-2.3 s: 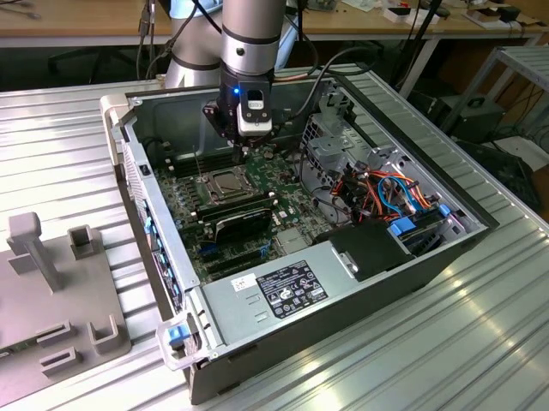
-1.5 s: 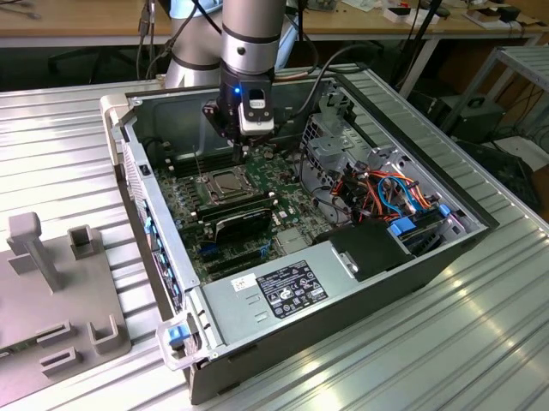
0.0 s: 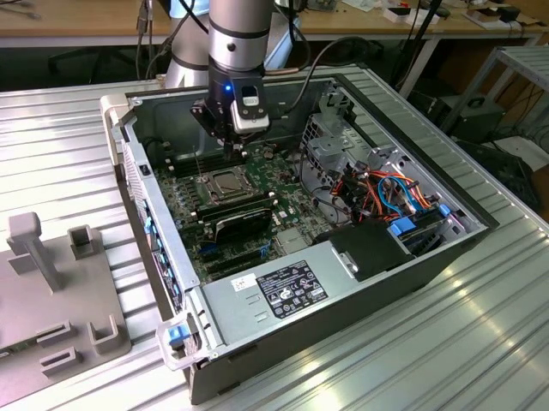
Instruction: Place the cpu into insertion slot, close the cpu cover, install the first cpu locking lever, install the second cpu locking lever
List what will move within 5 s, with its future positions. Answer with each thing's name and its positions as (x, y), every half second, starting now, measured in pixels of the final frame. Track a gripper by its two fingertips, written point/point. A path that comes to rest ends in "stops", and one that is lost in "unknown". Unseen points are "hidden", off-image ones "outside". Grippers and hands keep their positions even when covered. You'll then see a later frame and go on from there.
gripper: (231, 155)/(231, 155) (227, 156)/(227, 156) (227, 156)/(226, 156) (226, 156)/(226, 156) (226, 156)/(226, 156) (226, 156)/(225, 156) (225, 156)/(224, 156) (222, 156)/(221, 156) (219, 157)/(219, 157) stops

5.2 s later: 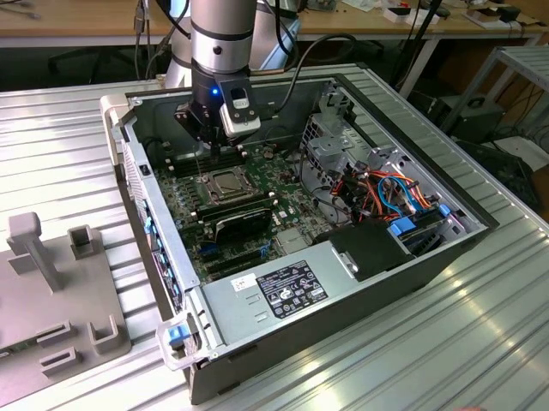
metal cpu locking lever: (197, 162) (197, 162) (197, 162) (197, 162) (197, 162) (198, 162) (201, 161) (204, 161) (208, 162) (211, 162) (214, 163)
gripper: (217, 158)/(216, 158) (217, 158)/(216, 158) (216, 158)/(216, 158) (208, 163)/(208, 163) (193, 161)/(192, 161) (190, 157)/(190, 157) (196, 155)/(195, 155) (205, 153)/(204, 153) stops

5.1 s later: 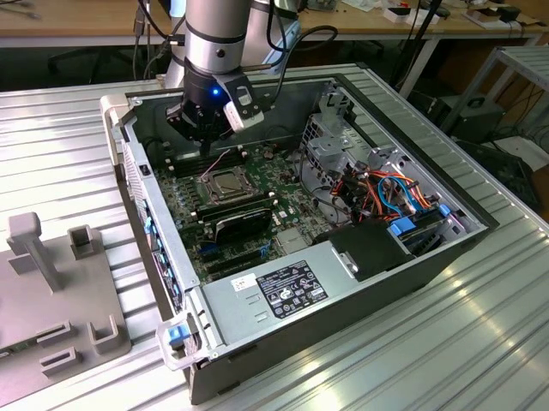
gripper: (205, 153)/(205, 154) (205, 154)/(205, 154) (209, 153)/(209, 153) (209, 155)/(209, 155) (211, 156)/(211, 156) (213, 156)/(213, 156) (215, 156)/(215, 156) (219, 155)/(219, 155) (222, 157)/(222, 157) (223, 160)/(223, 160) (225, 161)/(225, 161)

